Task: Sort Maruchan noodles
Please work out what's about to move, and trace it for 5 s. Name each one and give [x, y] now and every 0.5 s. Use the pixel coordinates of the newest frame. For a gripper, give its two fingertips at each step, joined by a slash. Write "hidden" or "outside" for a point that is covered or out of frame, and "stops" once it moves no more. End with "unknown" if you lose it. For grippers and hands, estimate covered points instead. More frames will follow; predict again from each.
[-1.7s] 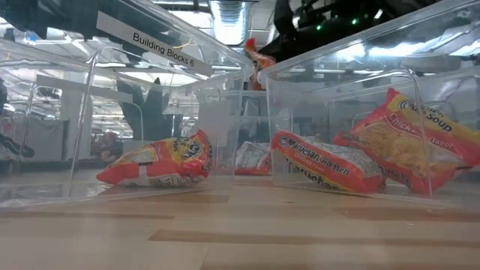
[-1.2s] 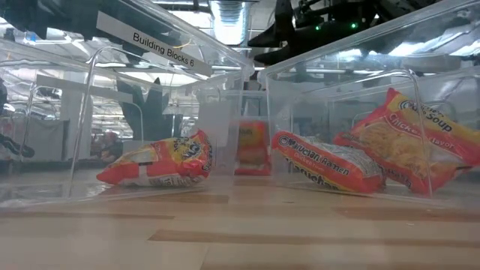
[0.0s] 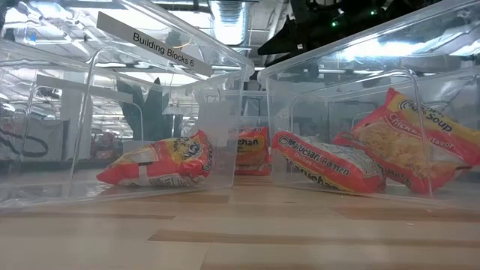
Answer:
robot's left gripper: outside outside outside outside outside outside [110, 6]/outside outside outside outside outside
robot's right gripper: [257, 50]/[266, 67] [259, 55]/[269, 71] [259, 57]/[269, 72] [259, 57]/[269, 72] [259, 57]/[269, 72] [259, 57]/[269, 72] [259, 57]/[270, 73] [260, 62]/[270, 76] [261, 62]/[271, 77] [263, 67]/[274, 80] [264, 70]/[275, 83]

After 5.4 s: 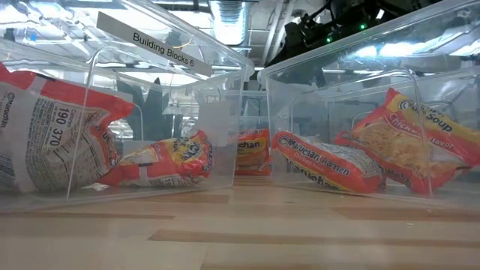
robot's left gripper: outside outside outside outside outside outside outside outside outside outside [134, 56]/[134, 56]

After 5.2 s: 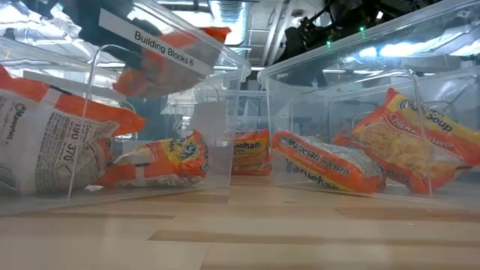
orange Maruchan noodle packet: [171, 63] [170, 82] [168, 101] [167, 120] stops
robot's left gripper: [151, 68]/[150, 68] [162, 56]/[150, 49] [172, 9]/[161, 0] [151, 39]/[140, 31] [150, 40]/[139, 33] [151, 49]/[142, 43] [147, 63]/[138, 57] stops
robot's right gripper: [265, 74]/[277, 85] [266, 76]/[277, 87] [264, 73]/[275, 85] [264, 55]/[274, 71] outside/[344, 11] outside outside outside outside outside outside

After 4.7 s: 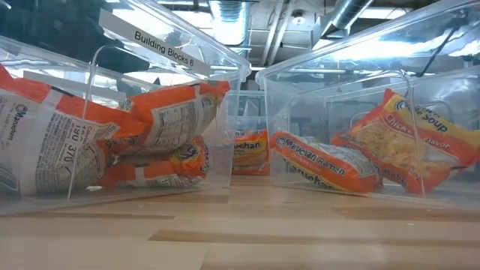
orange Maruchan noodle packet: hidden hidden [397, 59] [381, 131] [377, 149] stops
robot's right gripper: outside outside [421, 5]/[418, 10] outside/[461, 12] outside outside outside outside outside outside outside

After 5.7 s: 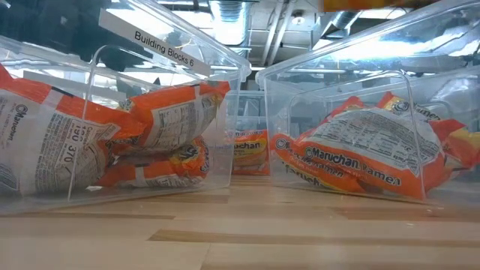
orange Maruchan noodle packet: [364, 3] [303, 71] [241, 139] stops
robot's left gripper: [152, 56]/[144, 50] [154, 40]/[147, 34] [151, 37]/[144, 30] [153, 46]/[149, 38] [171, 90]/[176, 85] [186, 121]/[188, 122] [177, 104]/[179, 106] [200, 65]/[201, 67] [196, 104]/[196, 104] [169, 121]/[169, 121] [148, 123]/[148, 123]
robot's right gripper: outside [245, 35]/[245, 35] [239, 74]/[246, 77] [283, 52]/[292, 57] [283, 55]/[292, 60] [282, 78]/[289, 79] stops

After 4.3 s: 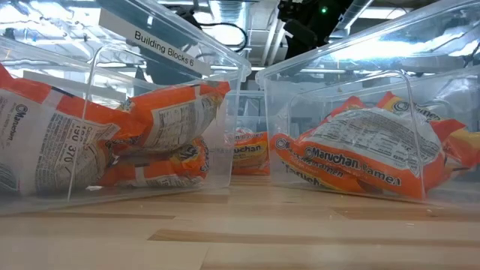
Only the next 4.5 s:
robot's left gripper: [181, 116]/[181, 116] [156, 123]/[156, 123] [139, 123]/[139, 123] [127, 122]/[127, 122] [138, 123]/[138, 123] [157, 113]/[157, 113] [169, 109]/[169, 109] [180, 122]/[180, 121] [179, 146]/[178, 147] [176, 153]/[177, 155]

